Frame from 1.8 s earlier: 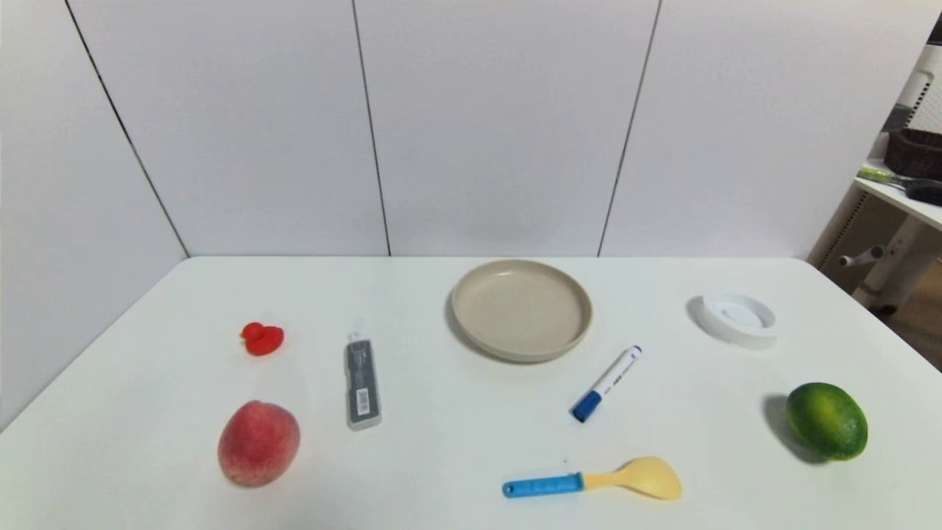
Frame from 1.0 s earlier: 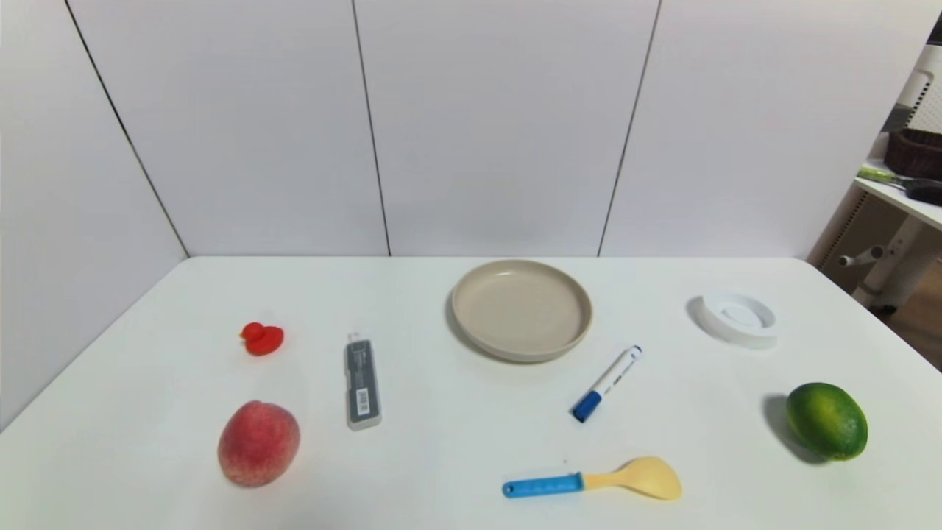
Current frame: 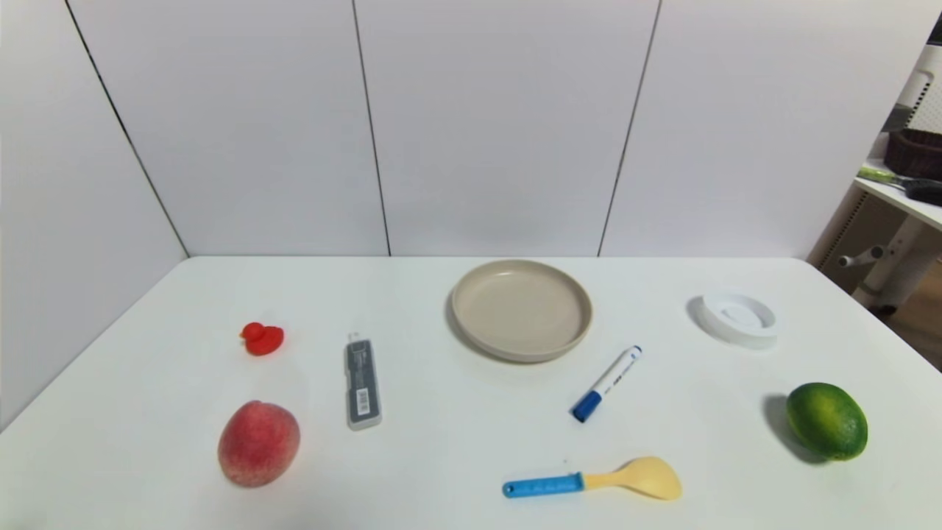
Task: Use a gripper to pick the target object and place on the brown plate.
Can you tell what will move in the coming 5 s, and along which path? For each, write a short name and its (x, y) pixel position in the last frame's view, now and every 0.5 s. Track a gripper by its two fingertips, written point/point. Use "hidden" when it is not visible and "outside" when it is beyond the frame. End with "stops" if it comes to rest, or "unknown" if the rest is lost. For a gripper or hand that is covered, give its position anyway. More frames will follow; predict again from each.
robot's left gripper: outside outside/(74, 372) (222, 190)/(288, 264) (320, 230)/(404, 265) (324, 283)/(411, 294) (335, 317)/(419, 316) (304, 339)/(387, 330) (295, 344)/(375, 332) (304, 358)/(381, 346) (313, 368)/(388, 354) (314, 373)/(388, 358)

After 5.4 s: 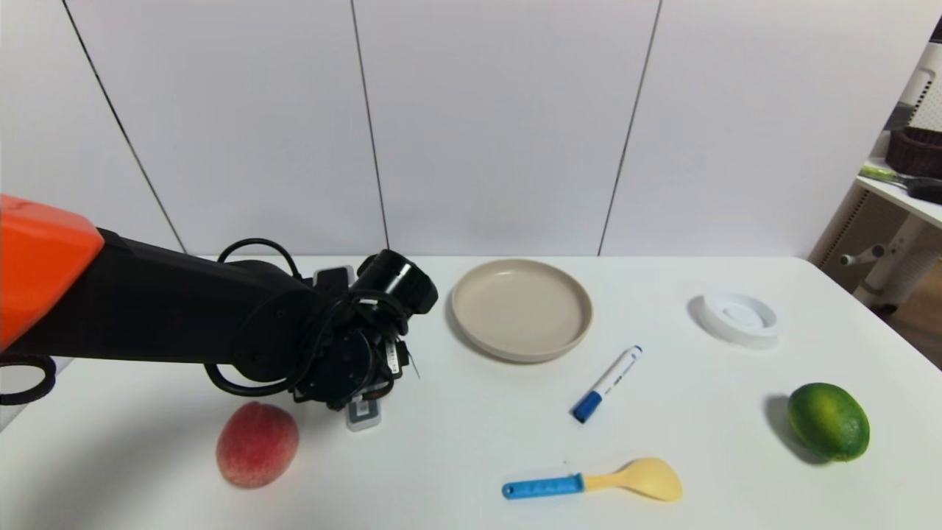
gray plastic case with barcode: (362, 381) (362, 382) (361, 382) (361, 382) (366, 362) (411, 305) (498, 251) (512, 272) (513, 292) (511, 301) (510, 310)
robot's left gripper: (320, 373)/(393, 357) (321, 378)/(394, 362) (331, 378)/(386, 366) (349, 379)/(373, 375) (353, 361)/(377, 359) (410, 287)/(433, 290) (495, 249)/(514, 258) (515, 272)/(532, 280) (507, 279)/(538, 294) (487, 224)/(535, 245) (304, 126)/(369, 152)

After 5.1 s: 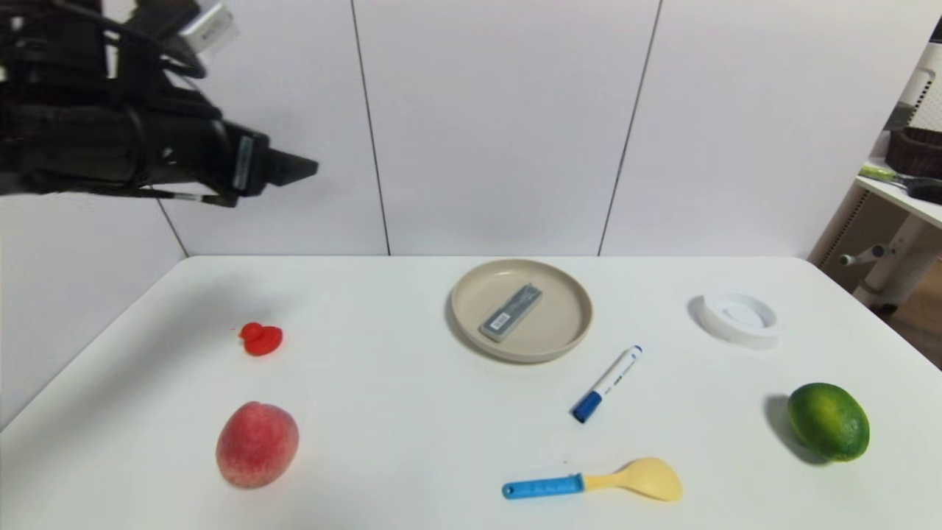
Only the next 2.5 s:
robot's left gripper: (238, 134)/(311, 162) (71, 338)/(168, 370) outside outside outside outside

